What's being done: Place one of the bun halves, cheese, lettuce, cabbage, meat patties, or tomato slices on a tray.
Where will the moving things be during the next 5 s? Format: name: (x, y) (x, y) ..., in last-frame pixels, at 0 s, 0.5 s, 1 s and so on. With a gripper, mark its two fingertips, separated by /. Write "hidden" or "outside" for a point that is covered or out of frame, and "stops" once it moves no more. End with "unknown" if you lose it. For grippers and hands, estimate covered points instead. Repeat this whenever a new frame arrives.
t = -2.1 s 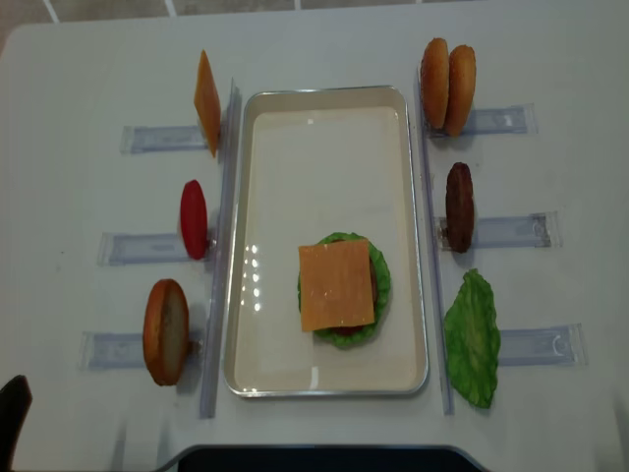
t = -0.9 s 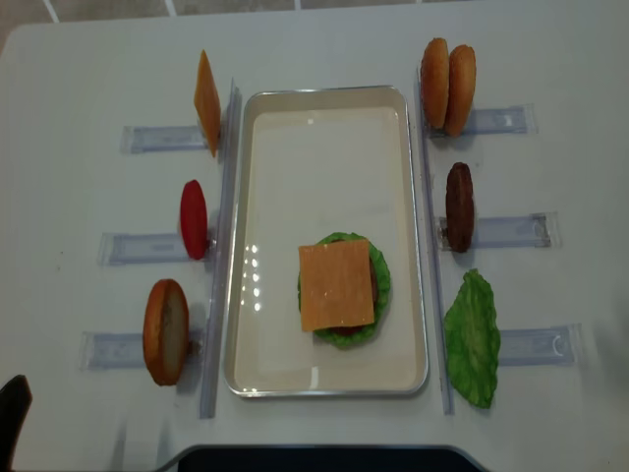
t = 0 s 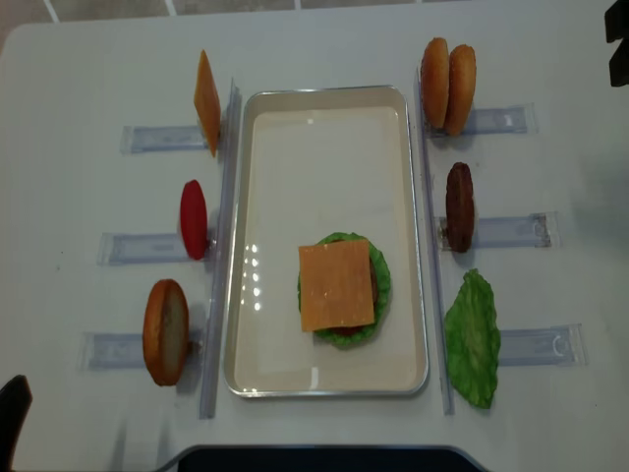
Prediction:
right gripper: (613, 85)/(627, 90) (594, 30)/(627, 34) outside (545, 5)/(587, 5) (486, 10)/(530, 10) (429, 16)/(478, 14) (419, 36)/(467, 33) (414, 53)/(461, 51) (412, 68)/(456, 65) (420, 68)/(451, 63) (422, 61)/(450, 57)

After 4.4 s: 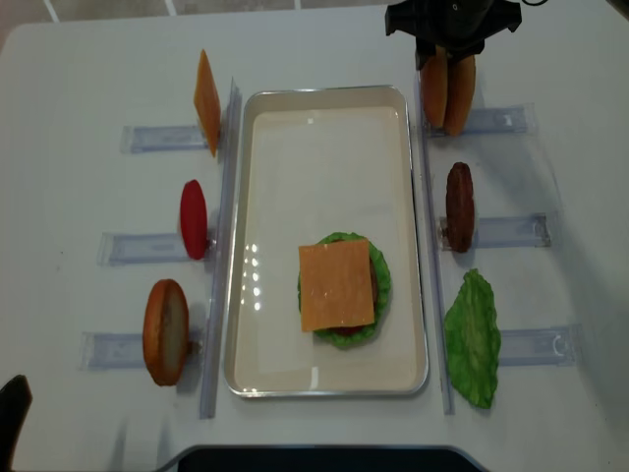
sesame top bun half: (434, 84) (434, 80) (434, 77) (437, 69) (428, 50) (404, 56) (378, 96) (359, 162) (339, 243) (323, 267) (319, 267)
right gripper: (420, 69)/(451, 64) (421, 62)/(450, 58) (423, 56)/(448, 52) (427, 46)/(453, 43) (419, 25)/(445, 25) (399, 31)/(425, 35) (380, 72)/(404, 80) (366, 138)/(388, 151) (345, 223)/(365, 237) (324, 244)/(345, 256) (321, 245)/(342, 256)

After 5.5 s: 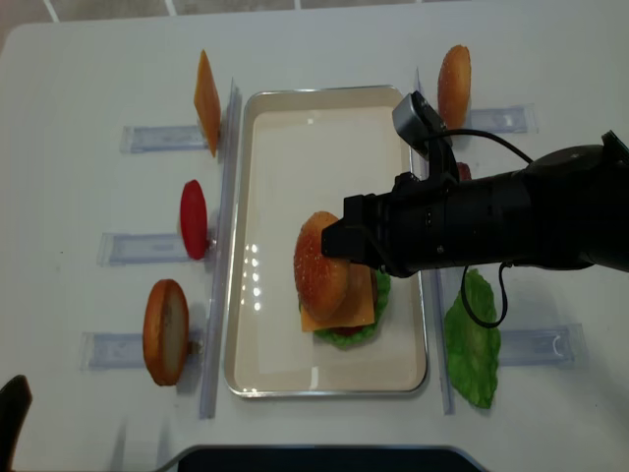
sesame top bun half: (322, 265) (324, 264) (325, 263) (325, 263) (325, 263) (325, 263) (325, 263) (326, 263) (329, 263) (332, 263) (337, 267)
right gripper: (323, 243)/(344, 254) (325, 241)/(345, 252) (326, 240)/(346, 251) (326, 240)/(347, 251) (326, 240)/(347, 251) (326, 239)/(347, 250) (326, 238)/(347, 250) (326, 236)/(349, 251) (324, 233)/(353, 252) (324, 233)/(357, 255) (328, 240)/(360, 262)

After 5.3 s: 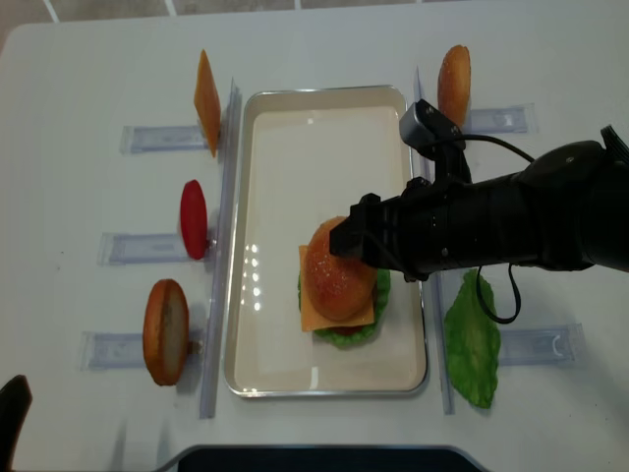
right gripper: (330, 244)/(363, 265) (338, 247)/(371, 265) (344, 234)/(376, 251) (366, 207)/(395, 223) (399, 178)/(423, 193) (484, 166)/(514, 173) (562, 159)/(617, 173) (608, 163)/(627, 176) outside outside outside

